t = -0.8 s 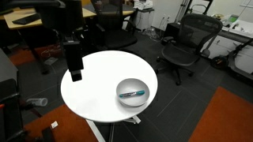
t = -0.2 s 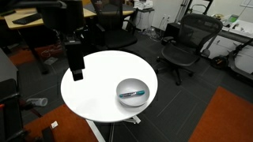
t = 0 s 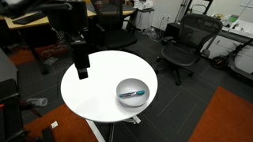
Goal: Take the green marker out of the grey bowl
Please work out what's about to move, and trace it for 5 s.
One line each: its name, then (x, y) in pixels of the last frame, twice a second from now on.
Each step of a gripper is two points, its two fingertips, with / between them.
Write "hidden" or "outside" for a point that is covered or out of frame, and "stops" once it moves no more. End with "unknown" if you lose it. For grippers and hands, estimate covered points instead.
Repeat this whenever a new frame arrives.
green marker: (132, 94) (132, 94) (132, 94) (132, 94) (132, 94) (132, 94) (132, 94) (132, 94) (132, 95) (135, 92) (137, 80)
gripper: (85, 77)/(77, 61) (107, 78)/(98, 65) (121, 83)/(112, 69) (128, 88)/(120, 74) (132, 93)/(126, 80) (134, 96)/(129, 83) (136, 99)/(131, 86) (138, 102)/(133, 90) (137, 100)/(136, 96) (139, 96)/(138, 93) (143, 82)/(141, 80)

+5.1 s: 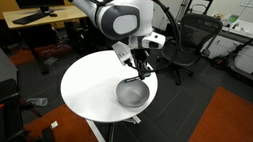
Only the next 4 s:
green marker: (137, 78) (123, 62) (108, 55) (106, 55) (107, 60) (111, 65) (118, 67) (128, 68) (134, 69)
gripper: (143, 79)/(141, 77) (129, 62)/(128, 60) (113, 53)/(110, 52) (109, 53)/(106, 53) (108, 59)/(106, 60) (109, 60)/(105, 61) (113, 59)/(103, 61) (118, 56)/(106, 58) (126, 46)/(114, 49)

